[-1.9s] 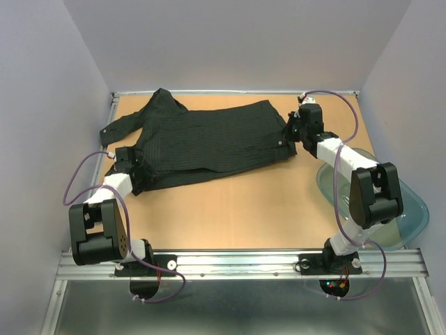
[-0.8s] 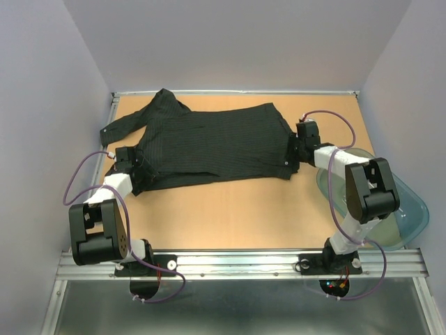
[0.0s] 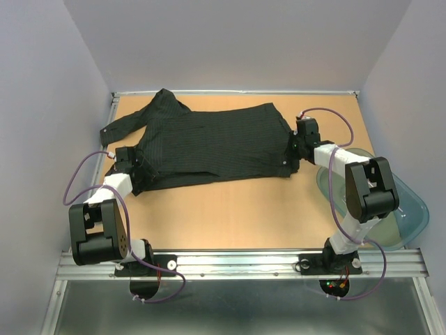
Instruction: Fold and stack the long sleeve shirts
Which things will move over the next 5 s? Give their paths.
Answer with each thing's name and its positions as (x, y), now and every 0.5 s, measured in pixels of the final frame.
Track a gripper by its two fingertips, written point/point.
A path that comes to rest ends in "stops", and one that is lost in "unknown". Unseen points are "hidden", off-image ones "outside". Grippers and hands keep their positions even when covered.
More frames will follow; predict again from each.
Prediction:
dark pinstriped long sleeve shirt: (205, 145) (205, 145) (205, 144) (205, 144) (205, 144) (206, 144) (208, 143) (208, 143) (208, 143) (208, 146) (208, 154)
robot's left gripper: (145, 188)/(157, 177) (145, 188)/(157, 177) (145, 188)/(157, 177) (144, 186)/(156, 176) (173, 150)/(187, 142) (195, 160)/(206, 151) (182, 157)/(193, 147) (170, 176)/(181, 165) (158, 180)/(166, 167) (151, 180)/(160, 168) (188, 149)/(202, 144)
robot's right gripper: (285, 154)/(286, 154) (288, 142)/(288, 142) (284, 129)/(284, 129) (285, 136)/(293, 136) (252, 129)/(264, 130) (247, 148)/(257, 151) (262, 141)/(272, 145) (234, 158)/(242, 160) (252, 165)/(260, 169) (269, 156)/(280, 159) (265, 149)/(278, 147)

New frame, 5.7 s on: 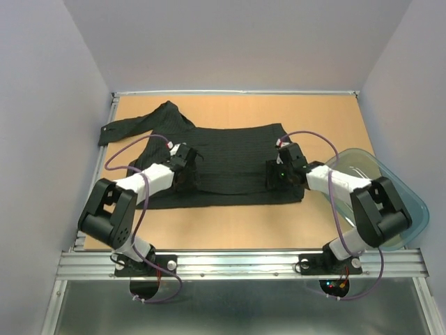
dark pinstriped long sleeve shirt: (207, 165) (213, 176) (213, 176) (213, 176) (213, 176) (213, 176) (213, 176) (213, 176) (213, 175) (213, 172) (213, 168)
robot's left gripper: (179, 188)/(195, 185) (167, 178)/(184, 171) (141, 145)/(158, 140) (145, 143)/(160, 140) (149, 143)/(163, 140) (148, 139)/(162, 137) (148, 141)/(161, 139) (153, 142)/(159, 141) (159, 142)/(159, 142) (152, 135)/(152, 135) (149, 136)/(149, 136)
robot's right gripper: (267, 186)/(280, 185) (268, 170)/(282, 169) (280, 142)/(294, 143) (279, 138)/(289, 139) (279, 138)/(288, 137) (282, 137)/(282, 137) (282, 137)/(282, 137) (282, 137)/(282, 137) (282, 137)/(282, 137) (286, 131)/(286, 131) (287, 126)/(287, 126)

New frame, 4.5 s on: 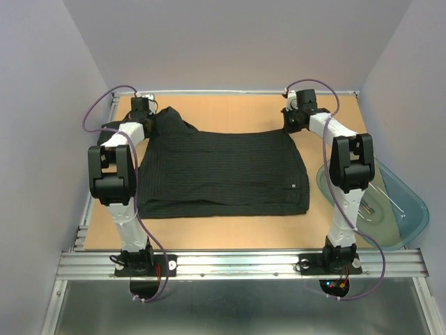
robot's left gripper: (152, 135)/(152, 135) (149, 136)/(149, 136) (147, 144)/(147, 144) (150, 156)/(151, 156) (146, 158)/(161, 151) (148, 135)/(166, 126) (158, 125)/(172, 116) (170, 130)/(170, 130) (173, 150)/(175, 149) (160, 160)/(179, 151) (123, 157)/(135, 142)
robot's right gripper: (286, 131)/(286, 131) (287, 126)/(287, 126) (289, 138)/(289, 138) (289, 153)/(290, 153) (284, 144)/(293, 145) (263, 136)/(277, 134) (248, 150)/(264, 144) (250, 152)/(267, 146) (252, 149)/(270, 143) (249, 157)/(266, 152) (251, 156)/(268, 150)

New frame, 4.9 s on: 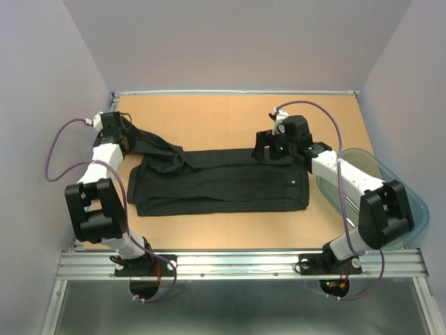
dark pinstriped long sleeve shirt: (211, 179) (211, 179) (213, 180) (216, 181) (217, 183) (217, 186) stops
robot's left gripper: (125, 153)/(139, 138) (123, 155)/(132, 142) (125, 138)/(125, 138) (150, 121)/(150, 121) (222, 182)/(224, 184) (220, 189)/(236, 202) (168, 161)/(188, 156) (162, 171)/(181, 164) stops
robot's right gripper: (251, 155)/(268, 150) (251, 161)/(268, 156) (252, 160)/(269, 154) (255, 162)/(272, 156) (261, 160)/(279, 156) (258, 165)/(277, 160) (242, 190)/(258, 179) (213, 221)/(218, 202) (212, 231)/(212, 218) (209, 231)/(207, 216) (209, 234)/(207, 223)

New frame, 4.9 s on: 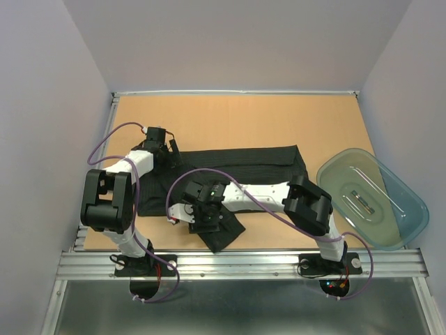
robot's left gripper: (159, 172)/(178, 165) (159, 173)/(178, 166) (159, 173)/(178, 166) (159, 172)/(178, 166) (159, 173)/(178, 167) (159, 173)/(178, 167) (159, 173)/(178, 167) (158, 173)/(178, 167) (158, 173)/(178, 167) (164, 153)/(185, 147) (201, 181)/(218, 174)
robot's right gripper: (209, 233)/(207, 221) (209, 234)/(209, 234) (204, 227)/(204, 227) (215, 170)/(215, 170) (253, 144)/(253, 144) (269, 158)/(269, 158) (278, 154)/(278, 154) (283, 162)/(283, 162) (284, 159)/(290, 161) (275, 147)/(288, 151) (260, 163)/(268, 169)

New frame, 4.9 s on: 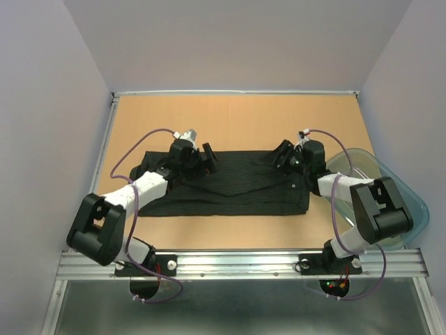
dark pinstriped long sleeve shirt: (220, 184) (216, 178) (217, 174) (217, 174) (217, 174) (217, 174) (211, 176) (204, 178) (199, 180) (198, 181) (199, 177)
robot's left gripper: (203, 171)/(221, 165) (189, 178)/(203, 167) (166, 153)/(181, 140) (157, 152)/(169, 138) (147, 151)/(157, 136) (143, 148)/(158, 132) (153, 185)/(170, 173) (156, 150)/(174, 143) (167, 116)/(186, 112) (160, 143)/(179, 136) (166, 145)/(184, 139)
robot's right gripper: (260, 158)/(267, 163) (260, 163)/(268, 169) (258, 141)/(267, 145) (256, 131)/(263, 137) (273, 129)/(280, 137) (273, 133)/(286, 134) (270, 174)/(285, 171) (244, 202)/(258, 195) (199, 220)/(209, 208) (226, 200)/(237, 191) (228, 213)/(235, 207)

